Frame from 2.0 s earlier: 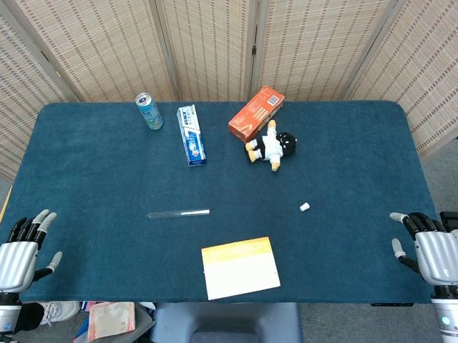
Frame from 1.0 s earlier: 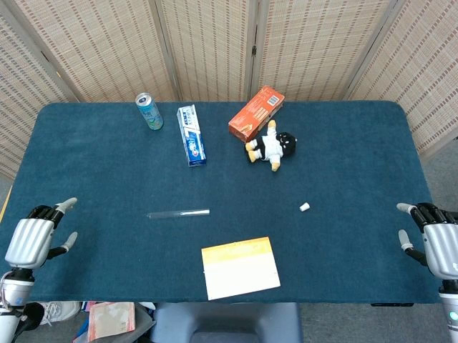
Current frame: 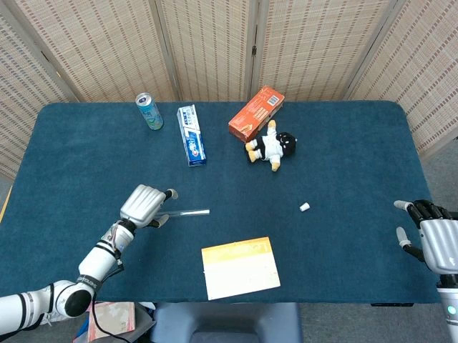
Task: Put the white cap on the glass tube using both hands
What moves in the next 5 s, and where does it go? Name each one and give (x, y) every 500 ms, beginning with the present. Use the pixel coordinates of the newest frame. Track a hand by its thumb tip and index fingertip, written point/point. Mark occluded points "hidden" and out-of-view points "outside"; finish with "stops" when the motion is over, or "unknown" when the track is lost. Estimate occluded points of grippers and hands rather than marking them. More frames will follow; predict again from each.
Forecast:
clear glass tube: (179, 214) (179, 214) (179, 214) (179, 215) (181, 217) (181, 218) (179, 215) (166, 211) (157, 210) (156, 213) (157, 216)
left robot hand: (167, 217)/(175, 197) (179, 219)/(185, 205) (185, 219)/(190, 207) (189, 221)/(193, 209) (190, 223)/(194, 212) (190, 224)/(193, 214) (187, 220)/(190, 211) (176, 215)/(177, 206) (168, 215)/(168, 206) (166, 218)/(167, 209) (167, 221)/(167, 212)
right robot hand: (399, 229)/(395, 204) (401, 229)/(397, 203) (403, 228)/(399, 203) (405, 228)/(401, 203) (405, 228)/(401, 203) (404, 228)/(400, 203) (402, 227)/(398, 202) (385, 221)/(376, 201) (358, 214)/(344, 203) (336, 209)/(323, 202) (321, 209)/(309, 203)

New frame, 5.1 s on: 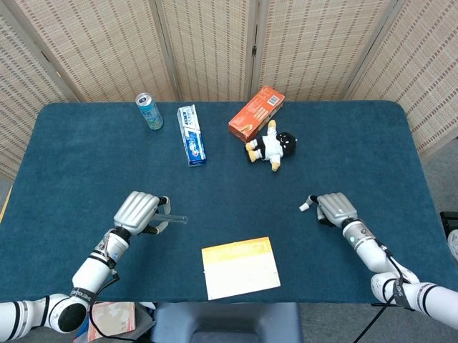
clear glass tube: (157, 217) (157, 218) (155, 218) (155, 220) stops
left robot hand: (167, 222)/(167, 213) (167, 223)/(168, 214) (165, 223)/(166, 214) (165, 225)/(166, 215) stops
right robot hand: (319, 209)/(308, 204) (312, 213)/(297, 212) (314, 210)/(302, 200) (312, 212)/(304, 195) (309, 212)/(305, 203) (305, 216)/(302, 206) (300, 219)/(294, 202) (299, 216)/(294, 204) (298, 216)/(295, 207) stops

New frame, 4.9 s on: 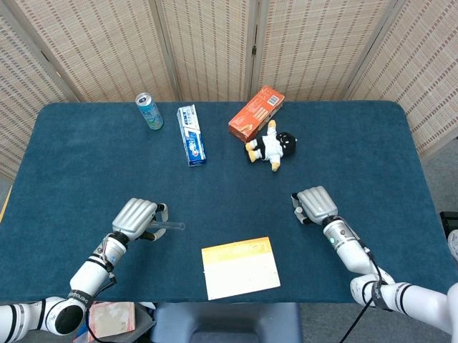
clear glass tube: (154, 224) (165, 216) (185, 213) (200, 214) (206, 216) (207, 217) (208, 218) (208, 219) (201, 218) (182, 205) (180, 202)
small white cap: (298, 210) (288, 202) (256, 194) (233, 201) (229, 204) (228, 205) (228, 206) (227, 207) (229, 208) (210, 207) (210, 208)
left robot hand: (165, 229)/(165, 220) (175, 220)/(175, 211) (193, 217)/(194, 207) (205, 217)/(206, 207) (211, 220)/(211, 209) (213, 220)/(213, 210) (213, 221)/(213, 211) (214, 221)/(214, 211) (210, 219)/(210, 210) (190, 210)/(190, 201) (188, 208)/(191, 197)
right robot hand: (298, 214)/(296, 206) (288, 206)/(286, 197) (257, 199)/(254, 189) (235, 206)/(230, 196) (232, 209)/(227, 198) (230, 210)/(225, 199) (230, 211)/(225, 200) (228, 212)/(223, 203) (233, 212)/(233, 204) (266, 203)/(259, 182) (294, 200)/(289, 178)

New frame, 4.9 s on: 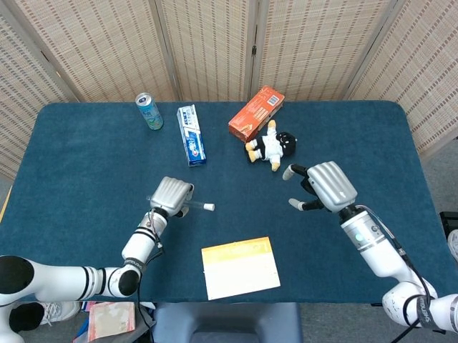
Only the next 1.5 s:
left robot hand: (188, 208)/(189, 199) (190, 209)/(195, 192) (162, 201)/(168, 176) (88, 209)/(87, 181)
right robot hand: (291, 201)/(285, 179) (305, 199)/(300, 177) (340, 202)/(337, 183) (376, 213)/(373, 198)

